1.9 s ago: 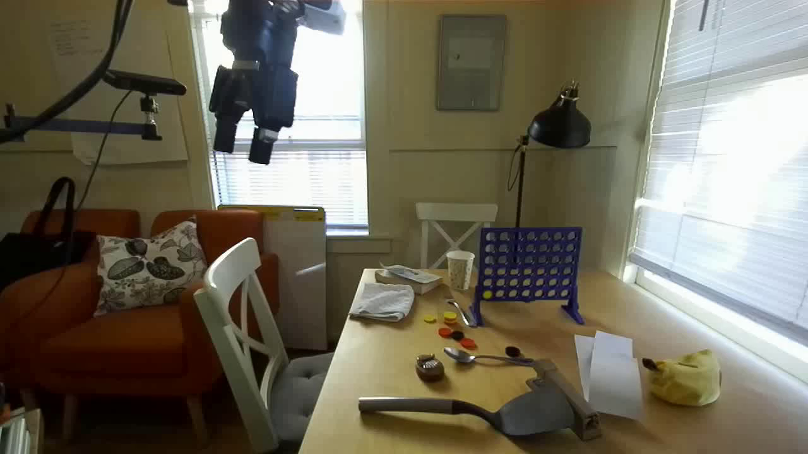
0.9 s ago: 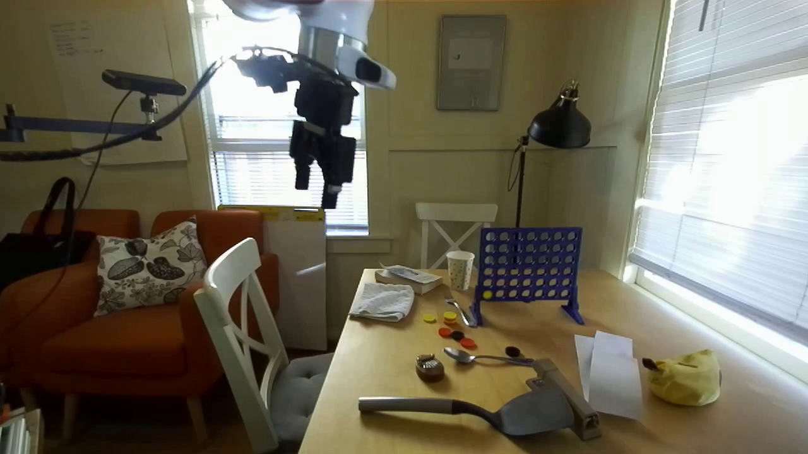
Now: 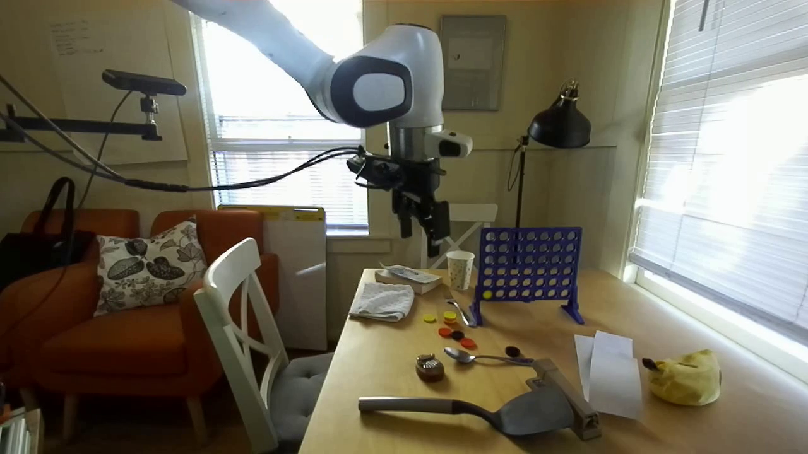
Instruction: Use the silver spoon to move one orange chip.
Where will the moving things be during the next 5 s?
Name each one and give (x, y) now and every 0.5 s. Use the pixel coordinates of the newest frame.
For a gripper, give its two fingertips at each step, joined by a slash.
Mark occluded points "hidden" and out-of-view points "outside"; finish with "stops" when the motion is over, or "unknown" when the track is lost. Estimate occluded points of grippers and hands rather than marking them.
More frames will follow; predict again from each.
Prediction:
silver spoon: (486, 358) (486, 358) (486, 358) (486, 358) (486, 358) (486, 358) (486, 358) (486, 358) (490, 340) (504, 327) (518, 313)
gripper: (433, 256)/(408, 239) (438, 256)/(415, 239) (464, 304)/(454, 282) (484, 336)/(483, 311) (492, 350)/(493, 325) (491, 356)/(491, 332) (492, 365)/(493, 346) (491, 363)/(491, 357) (493, 345)/(492, 342) (510, 297)/(509, 294) (522, 312)/(521, 309)

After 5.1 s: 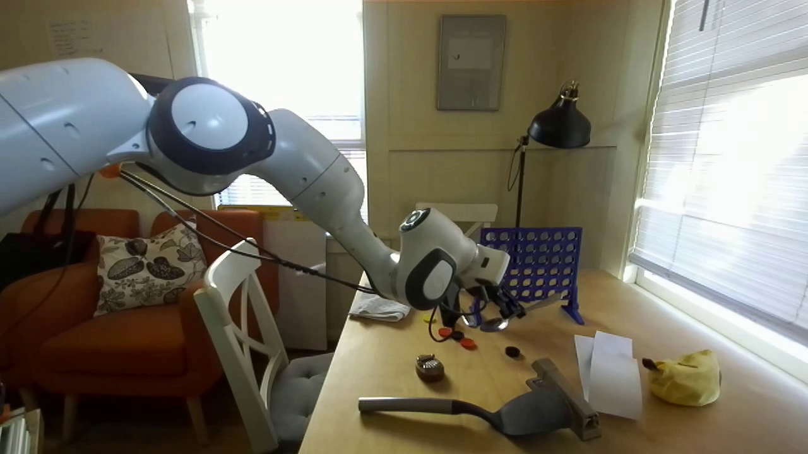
silver spoon: (520, 311) (511, 322) (502, 325) (496, 325) (497, 324) (498, 322) (495, 323) (485, 327) (477, 333) (471, 340) (466, 343)
orange chip: (467, 343) (467, 343) (463, 343) (458, 342) (457, 342) (456, 343) (454, 344) (448, 345) (441, 347) (434, 350) (427, 353)
gripper: (521, 314)/(519, 311) (513, 323)/(512, 321) (504, 327)/(502, 324) (500, 327)/(498, 324) (500, 326)/(498, 323) (505, 318)/(503, 315) (498, 325)/(496, 322) (489, 328)/(487, 326) (480, 334)/(479, 332) (470, 342)/(469, 339) (466, 347)/(464, 345)

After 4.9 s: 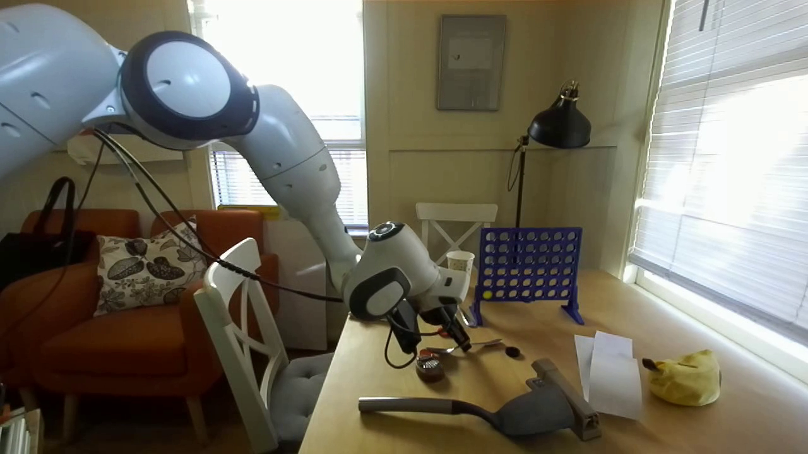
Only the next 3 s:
silver spoon: (465, 346) (476, 327) (480, 341) (483, 357) (484, 370) stops
gripper: (466, 348)/(464, 345) (476, 329)/(474, 327) (486, 352)/(484, 349) (489, 368)/(486, 365) (493, 372)/(485, 363) (494, 336)/(478, 316) (442, 284)/(433, 267)

